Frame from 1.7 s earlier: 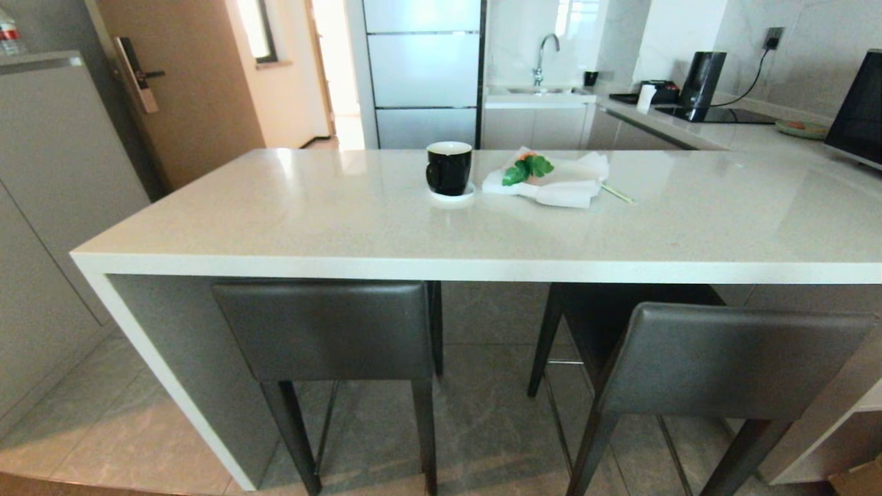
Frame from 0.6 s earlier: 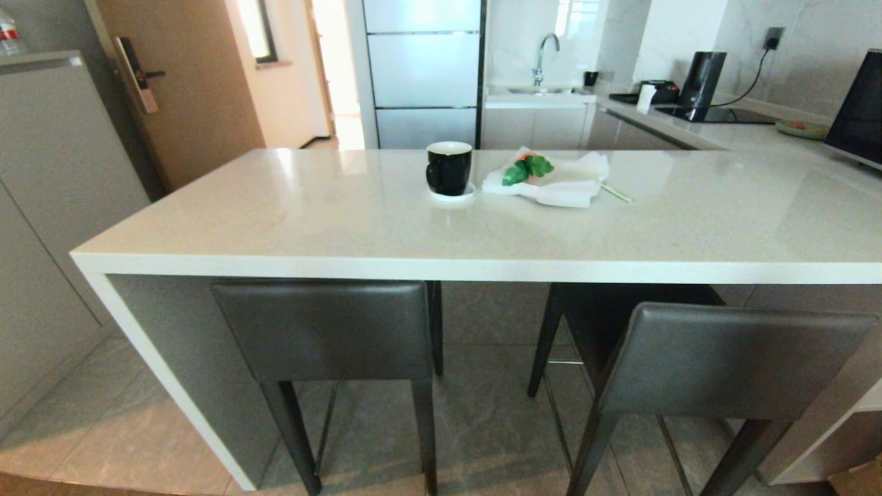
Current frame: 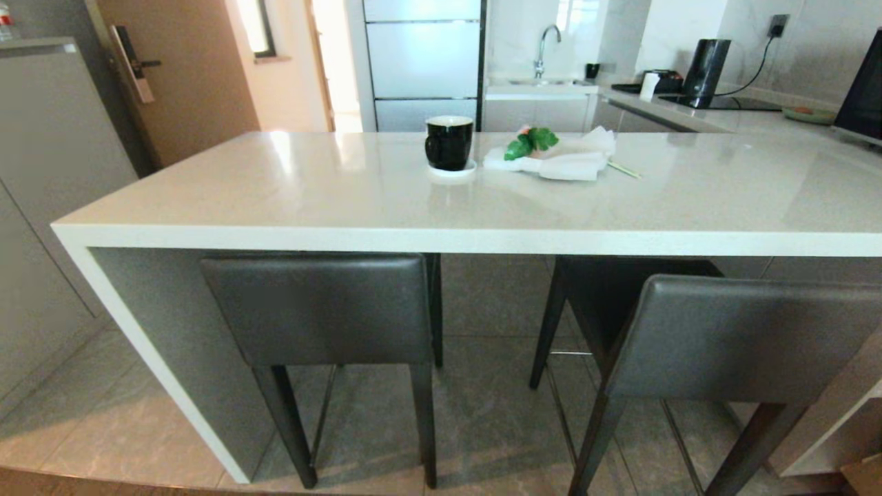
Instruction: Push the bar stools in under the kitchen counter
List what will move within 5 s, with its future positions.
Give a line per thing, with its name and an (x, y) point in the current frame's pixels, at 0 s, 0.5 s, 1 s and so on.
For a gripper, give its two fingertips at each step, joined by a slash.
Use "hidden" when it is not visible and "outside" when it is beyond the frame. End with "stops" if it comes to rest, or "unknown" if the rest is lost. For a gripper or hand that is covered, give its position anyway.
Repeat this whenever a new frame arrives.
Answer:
dark gray leather bar stool: (333, 333) (328, 309) (326, 288) (348, 287) (371, 287) (411, 287) (444, 287) (454, 300) (459, 336) (464, 371) (466, 382)

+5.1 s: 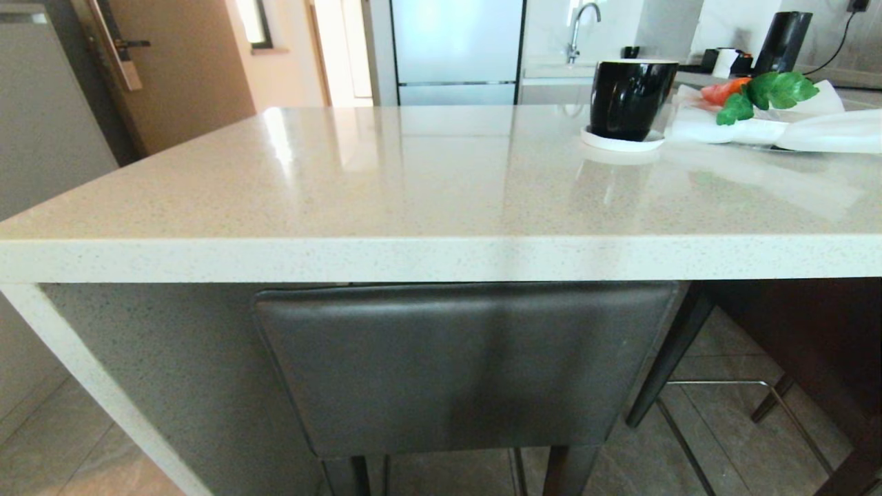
robot's left gripper: outside outside (115, 410)/(117, 412) (219, 370)/(221, 371) (267, 349)/(269, 350) (285, 355)/(287, 356) (303, 352)/(305, 352) (312, 367)/(314, 367) (290, 362)/(292, 363) (236, 356)/(273, 363) (206, 356)/(249, 379)
robot's right gripper: outside outside outside outside outside (759, 354)/(761, 352) (684, 394)/(685, 392) (660, 394)/(661, 392) (695, 434)/(697, 433) (709, 398)/(710, 397) (700, 401)/(701, 399)

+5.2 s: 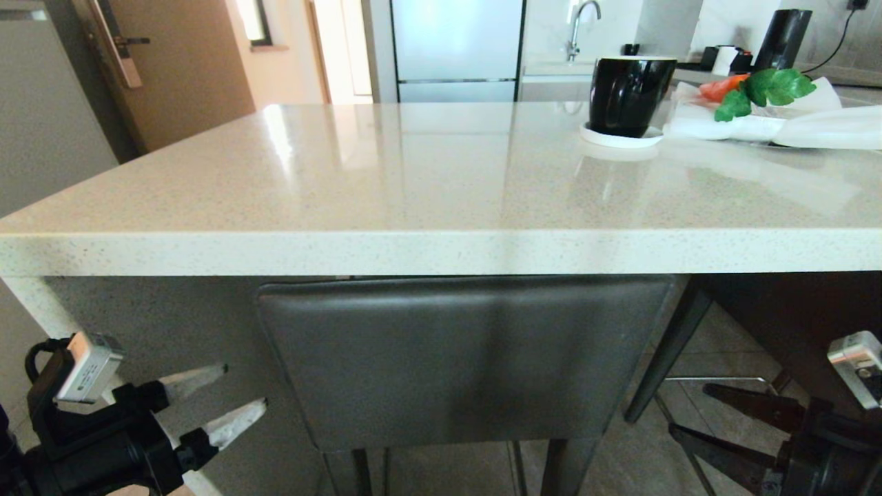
dark gray leather bar stool: (463, 376) (463, 376) (463, 376) (463, 376) (460, 377) (456, 378) (456, 378) (451, 341) (446, 306) (444, 295) (444, 295)
robot's left gripper: (229, 360)/(267, 396) (261, 355)/(293, 404) (270, 356)/(303, 401) (279, 352)/(306, 404) (287, 351)/(308, 409) (286, 350)/(309, 407) (288, 352)/(310, 412) (288, 364)/(309, 428) (277, 344)/(305, 395) (284, 305)/(316, 344) (303, 284)/(331, 320)
robot's right gripper: (687, 398)/(689, 397) (659, 377)/(660, 376) (636, 365)/(637, 364) (623, 354)/(624, 353) (610, 359)/(611, 357) (601, 371)/(601, 369) (601, 372)/(601, 370) (601, 377)/(602, 375) (604, 371)/(604, 370) (609, 341)/(609, 339) (593, 323)/(594, 321)

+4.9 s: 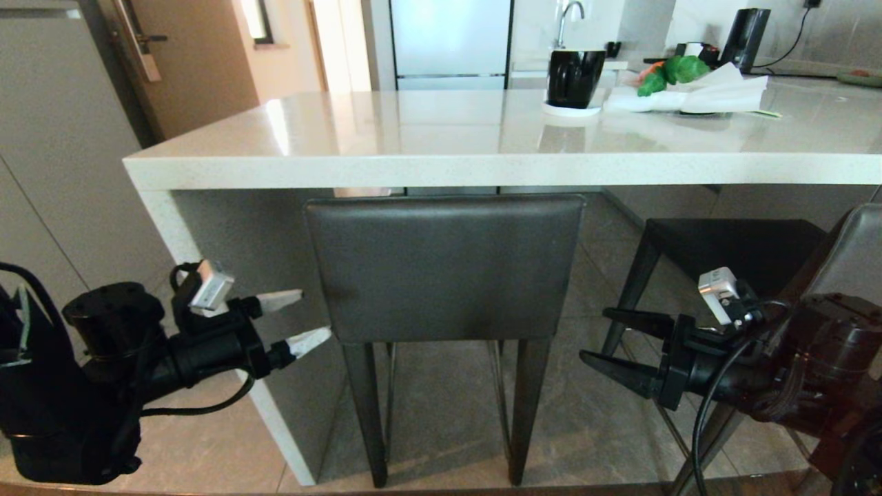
robot's left gripper: (301, 286)/(329, 323) (308, 269)/(336, 298) (326, 258)/(351, 285) (345, 267)/(377, 293) (340, 264)/(373, 290) (335, 261)/(368, 286) (334, 262)/(367, 287) (331, 266)/(364, 291) (339, 271)/(371, 298) (348, 283)/(381, 313) (349, 289)/(382, 322)
robot's right gripper: (596, 326)/(596, 325) (579, 316)/(580, 315) (564, 310)/(565, 308) (550, 316)/(551, 315) (546, 308)/(547, 307) (597, 290)/(598, 289) (564, 269)/(564, 268) (536, 273)/(537, 272) (526, 279)/(526, 278) stops

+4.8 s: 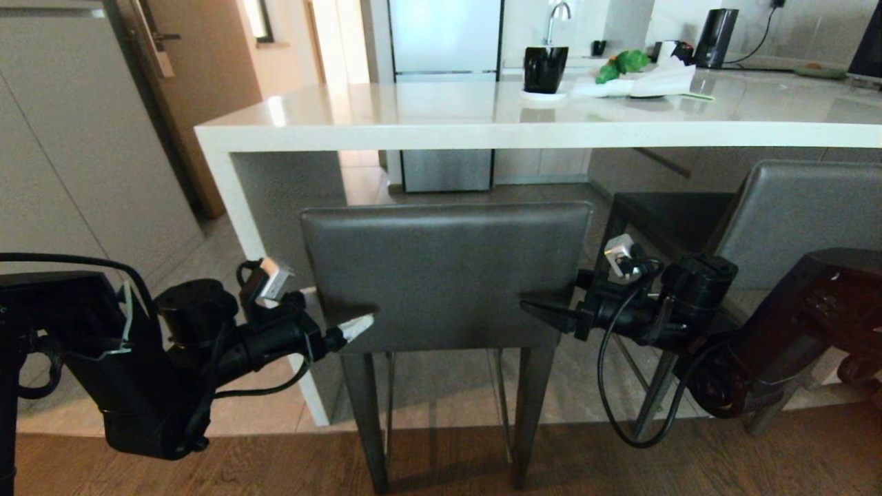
dark gray leather bar stool: (445, 303) (447, 306) (448, 308) (448, 310) (450, 311) (454, 313) (460, 311) stops
robot's left gripper: (349, 286)/(382, 318) (346, 292)/(379, 326) (347, 293)/(380, 328) (349, 292)/(383, 327) (348, 291)/(383, 325) (332, 290)/(367, 321) (271, 301)/(310, 323) (211, 333)/(263, 348) (124, 299)/(206, 287) (104, 291)/(201, 273) outside/(59, 283)
robot's right gripper: (528, 283)/(529, 282) (531, 286)/(532, 284) (532, 287)/(533, 286) (532, 286)/(533, 285) (535, 289)/(535, 288) (547, 289)/(547, 288) (603, 293)/(604, 292) (667, 312)/(668, 312) (777, 265)/(779, 266) (800, 256)/(803, 257) outside

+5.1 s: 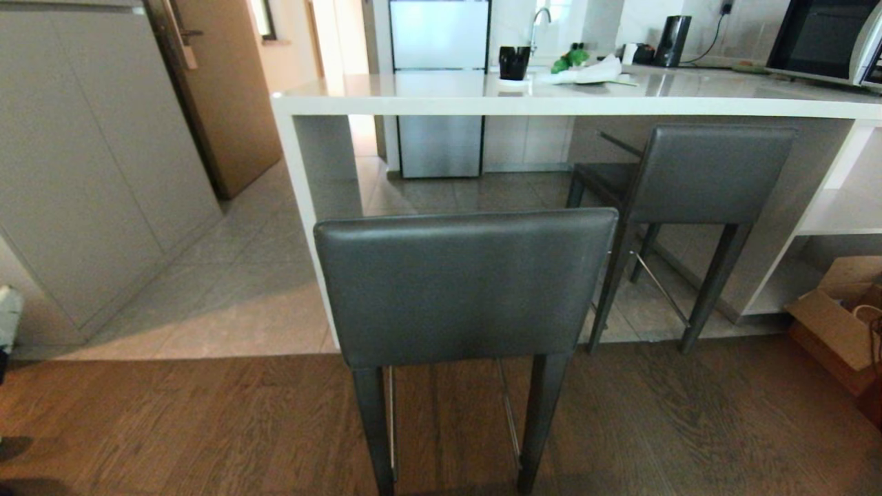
dark gray leather bar stool: (463, 310) (463, 310) (463, 310) (463, 310) (463, 310) (463, 310) (463, 310) (463, 310) (463, 311) (460, 342) (462, 340)
robot's left gripper: outside/(26, 280) outside outside outside outside outside outside outside stops

